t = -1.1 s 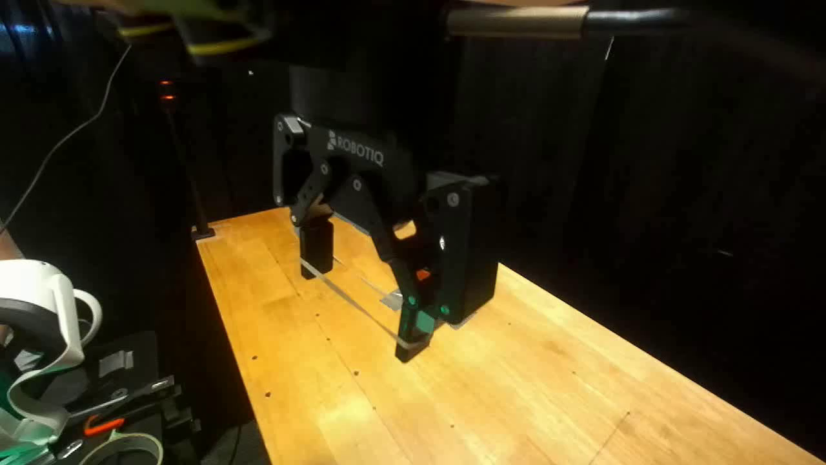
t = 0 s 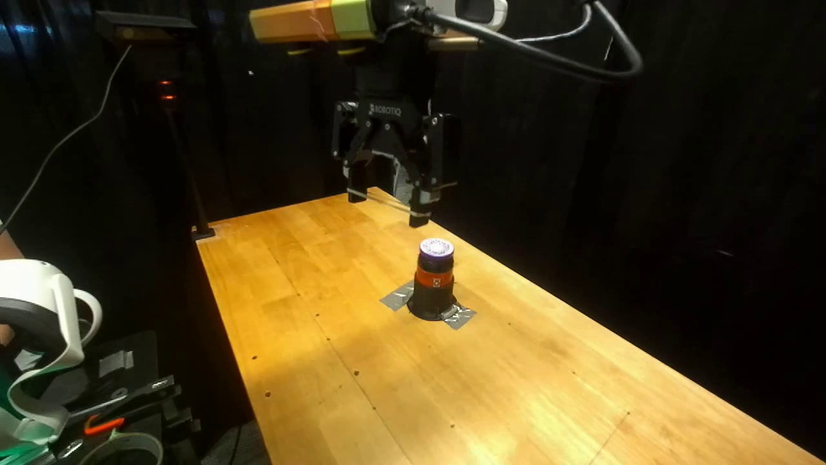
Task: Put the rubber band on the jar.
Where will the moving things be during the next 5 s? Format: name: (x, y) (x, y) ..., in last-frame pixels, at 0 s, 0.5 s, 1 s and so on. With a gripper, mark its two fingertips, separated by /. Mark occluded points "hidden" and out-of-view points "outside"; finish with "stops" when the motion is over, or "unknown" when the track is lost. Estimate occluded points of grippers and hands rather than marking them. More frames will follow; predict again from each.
tan rubber band: (388, 201) (422, 212) (456, 222) (455, 242) (453, 252) (447, 254) (440, 256) (433, 259) (430, 265) stops
gripper: (419, 227)/(361, 205) (449, 214)/(408, 198) (473, 238)/(437, 218) (472, 260)/(440, 238) (468, 270)/(437, 247) (460, 272)/(429, 248) (456, 273)/(426, 248) (450, 274)/(422, 248) (430, 294)/(403, 264) stops

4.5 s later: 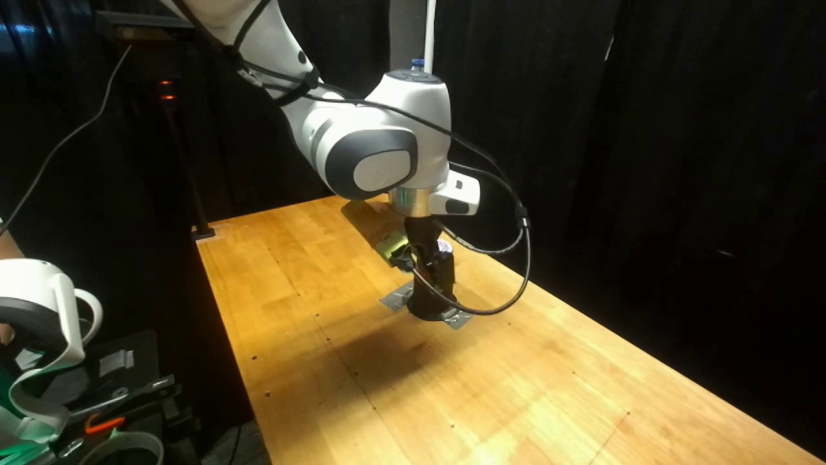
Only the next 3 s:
gripper: (435, 294)/(407, 265) (434, 292)/(405, 265) (441, 289)/(411, 264) (444, 289)/(413, 265) (433, 290)/(411, 272) (425, 279)/(420, 276) (417, 250)/(414, 249)

